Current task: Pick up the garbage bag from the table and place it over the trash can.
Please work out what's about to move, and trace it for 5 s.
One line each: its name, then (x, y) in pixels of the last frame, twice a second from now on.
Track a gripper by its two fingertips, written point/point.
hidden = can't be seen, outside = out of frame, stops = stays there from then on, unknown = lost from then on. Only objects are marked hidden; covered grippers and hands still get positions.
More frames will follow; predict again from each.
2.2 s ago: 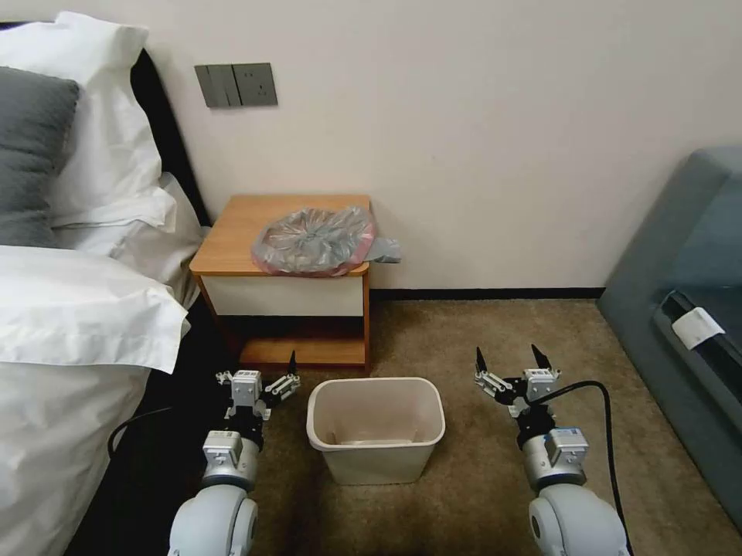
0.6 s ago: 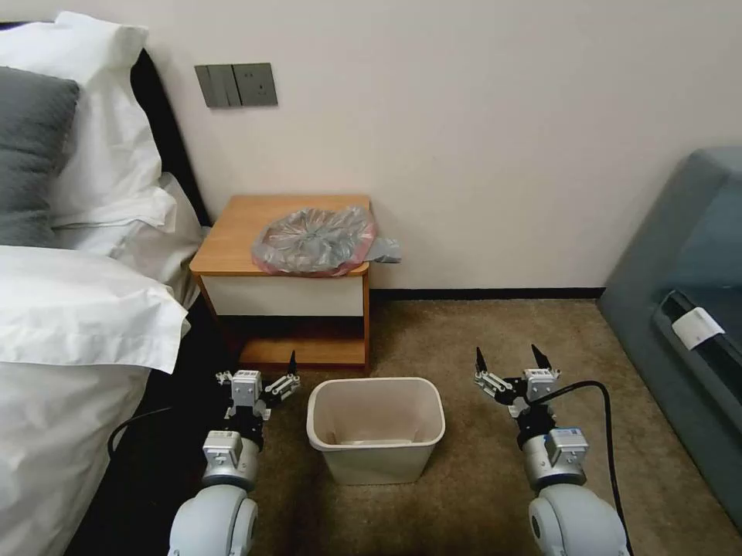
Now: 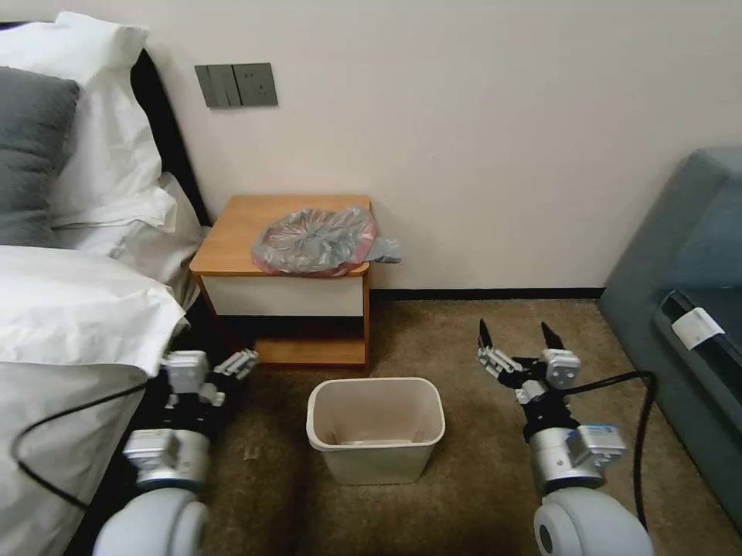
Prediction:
grey garbage bag: (320, 242) (320, 242) (320, 242) (320, 242) (320, 242) (320, 242) (319, 241) (315, 244) (309, 267) (313, 311) (319, 352)
robot's left gripper: (191, 327)/(253, 324) (187, 324)/(252, 324) (189, 334)/(252, 332) (189, 331)/(253, 329) (191, 328)/(254, 327) (187, 327)/(251, 325) (187, 328)/(251, 326) (188, 327)/(252, 326) (188, 327)/(252, 325) (181, 325)/(246, 323) (174, 325)/(240, 323)
robot's right gripper: (542, 328)/(482, 324) (529, 323)/(471, 319) (470, 318)/(438, 301) (417, 284)/(414, 249) (403, 284)/(401, 251) (398, 265)/(395, 233) (392, 258)/(388, 237) (383, 254)/(382, 251) (379, 269)/(379, 269) (385, 314)/(385, 314) (389, 366)/(389, 366)

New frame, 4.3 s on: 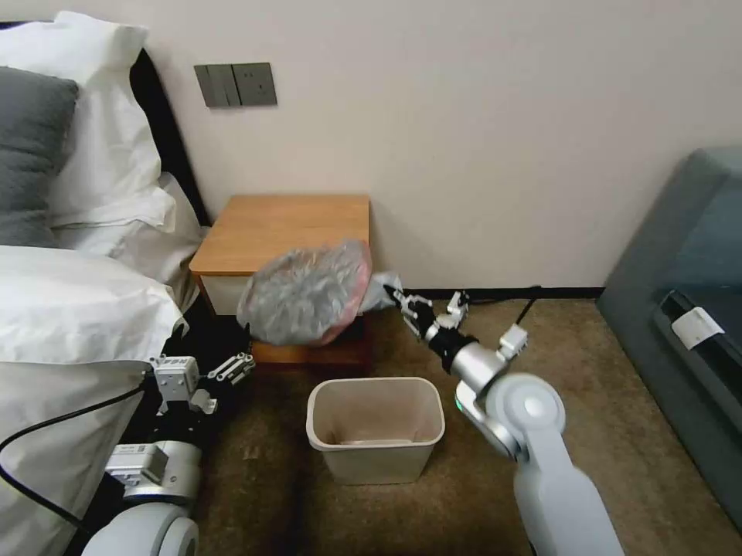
grey garbage bag: (311, 294) (317, 336) (323, 377) (328, 410) (329, 408) (328, 404) (328, 404) (328, 404) (329, 404) (330, 404) (336, 404)
robot's left gripper: (183, 325)/(248, 324) (179, 324)/(244, 323) (176, 328)/(241, 326) (178, 333)/(242, 331) (178, 334)/(242, 332) (183, 335)/(246, 333) (225, 346)/(285, 349) (251, 368)/(307, 372) (259, 377)/(313, 378) (263, 382)/(316, 383) (272, 396)/(323, 396)
robot's right gripper: (386, 289)/(386, 289) (386, 343)/(386, 343) (395, 387)/(395, 387) (405, 400)/(405, 400) (417, 405)/(404, 394) (447, 397)/(415, 374) (455, 373)/(422, 349) (452, 370)/(420, 345) (455, 366)/(423, 341) (452, 361)/(420, 335) (453, 367)/(422, 341)

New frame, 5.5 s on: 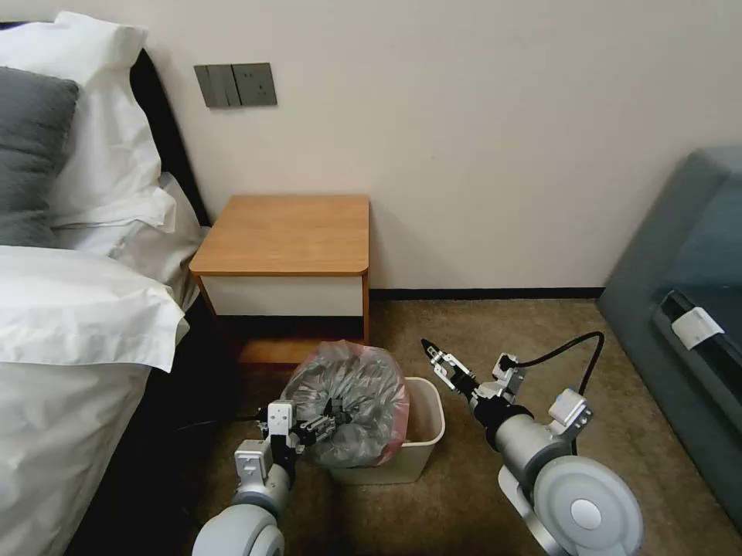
grey garbage bag: (343, 404) (347, 403) (349, 408) (345, 405) (332, 387) (327, 386) (323, 385) (333, 381) (340, 379) (332, 380) (324, 372)
beige trash can: (376, 429) (376, 429) (374, 430) (369, 417) (357, 397) (354, 398) (352, 395) (361, 402) (359, 403) (340, 384) (323, 372)
robot's left gripper: (282, 399)/(331, 399) (292, 400)/(332, 400) (310, 403)/(324, 402) (310, 393)/(314, 393) (291, 363)/(295, 363) (285, 354)/(290, 355) (283, 349)/(288, 350) (293, 353)/(298, 354) (301, 356)/(305, 357) (271, 343)/(275, 343) (251, 338)/(255, 338)
robot's right gripper: (455, 369)/(425, 342) (456, 369)/(425, 342) (457, 374)/(426, 347) (460, 358)/(428, 334) (418, 336)/(380, 349) (401, 337)/(366, 351) (376, 335)/(362, 339) (373, 324)/(373, 324) (395, 304)/(395, 304) (409, 330)/(409, 330) (406, 334)/(406, 334)

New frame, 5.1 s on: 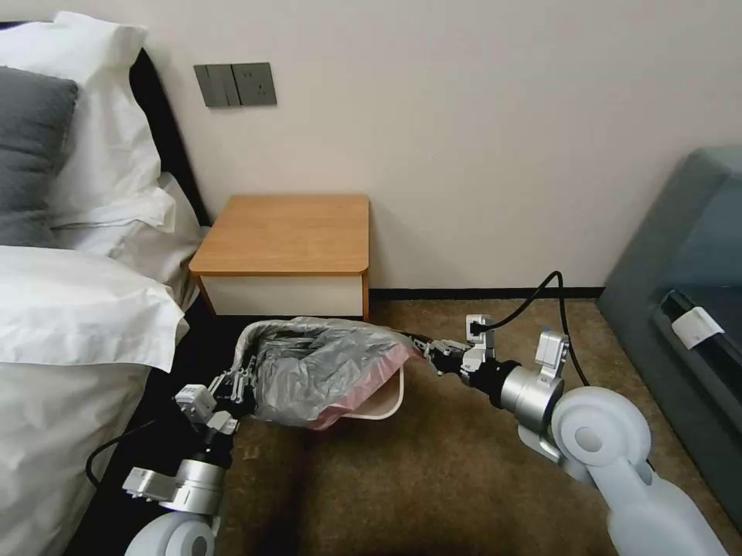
grey garbage bag: (322, 370) (300, 349) (301, 348) (302, 346) (305, 343) (310, 339) (310, 336) (308, 333) (301, 330) (294, 327) (291, 324)
beige trash can: (320, 370) (298, 351) (299, 351) (299, 349) (302, 346) (305, 343) (306, 341) (303, 338) (293, 335) (285, 330) (284, 328)
robot's left gripper: (248, 337)/(252, 337) (230, 336)/(233, 335) (230, 335)/(234, 335) (229, 328)/(233, 328) (229, 321)/(233, 321) (233, 317)/(237, 317) (234, 317)/(239, 316) (233, 318)/(237, 318) (218, 320)/(222, 319) (207, 316)/(211, 314) (204, 316)/(208, 315)
robot's right gripper: (406, 333)/(406, 333) (432, 327)/(416, 325) (399, 354)/(367, 337) (363, 370)/(327, 347) (368, 365)/(331, 340) (355, 355)/(323, 331) (335, 342)/(321, 333) (336, 340)/(335, 340) (354, 346)/(354, 346) (357, 366)/(357, 366) (370, 356)/(370, 355)

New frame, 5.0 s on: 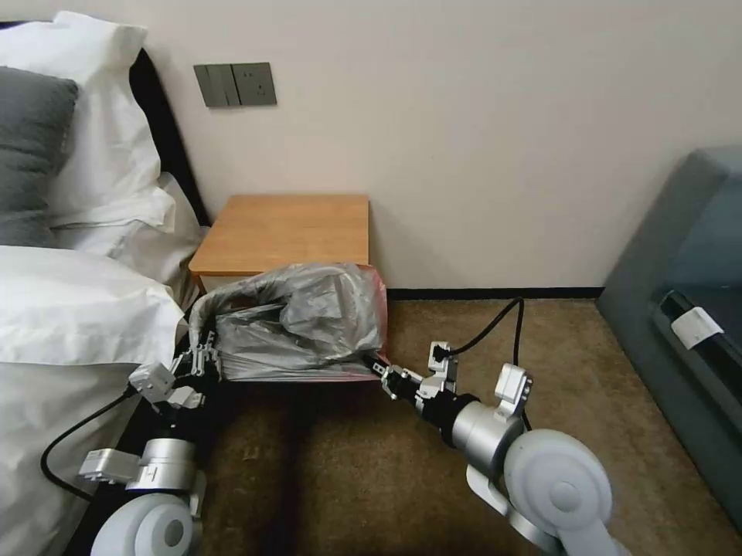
grey garbage bag: (291, 324) (288, 328) (286, 331) (289, 339) (302, 353) (314, 365) (321, 372) (328, 370) (334, 371) (340, 374) (345, 376)
beige trash can: (284, 328) (282, 329) (280, 330) (285, 335) (299, 349) (312, 361) (319, 367) (327, 366) (334, 367) (341, 370) (347, 373)
robot's left gripper: (204, 316)/(208, 315) (208, 315)/(212, 314) (216, 314)/(219, 312) (200, 320)/(204, 318) (219, 330)/(223, 329) (239, 329)/(243, 329) (248, 330)/(252, 330) (254, 325)/(259, 325) (264, 322)/(269, 322) (272, 321)/(277, 321) (280, 323)/(284, 324)
robot's right gripper: (370, 356)/(370, 355) (362, 363)/(362, 363) (361, 371)/(346, 369) (392, 372)/(355, 374) (376, 313)/(329, 346) (294, 354)/(278, 383) (280, 359)/(279, 359) (291, 350)/(291, 350) (302, 346)/(302, 347) (317, 348)/(317, 349) (326, 349)/(326, 350)

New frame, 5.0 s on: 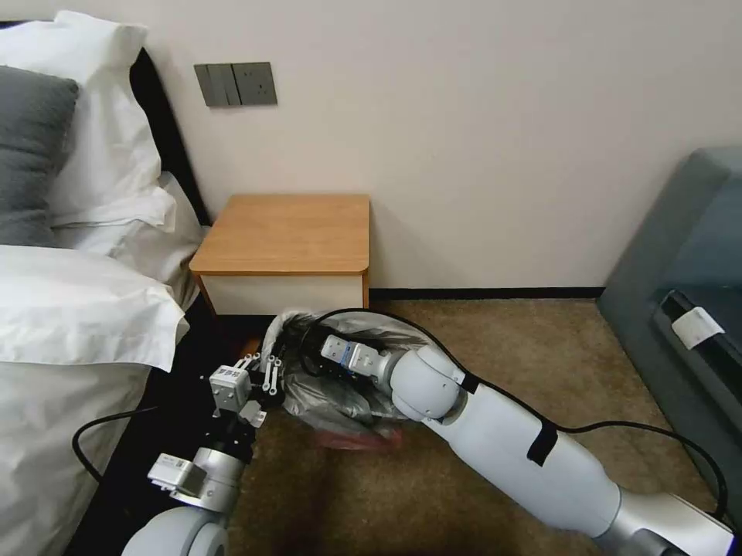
grey garbage bag: (345, 376) (338, 376) (328, 379) (316, 382) (310, 387) (330, 408) (362, 437) (366, 442) (369, 440) (370, 435) (368, 431)
beige trash can: (347, 373) (338, 372) (326, 374) (314, 376) (309, 381) (329, 402) (360, 431) (364, 437) (367, 434) (368, 430) (367, 428)
robot's left gripper: (280, 323)/(284, 324) (265, 326)/(270, 326) (255, 338)/(259, 338) (247, 347)/(251, 346) (235, 361)/(239, 359) (266, 385)/(270, 383) (295, 405)/(299, 404) (302, 414)/(306, 413) (297, 415)/(311, 412) (279, 409)/(318, 403) (236, 375)/(290, 375)
robot's right gripper: (326, 349)/(326, 350) (309, 352)/(309, 352) (299, 358)/(299, 358) (298, 357)/(298, 357) (406, 310)/(386, 323) (502, 360)/(448, 373) (520, 358)/(461, 368) (515, 355)/(455, 366) (509, 358)/(451, 369) (507, 359)/(449, 371) (515, 376)/(456, 385)

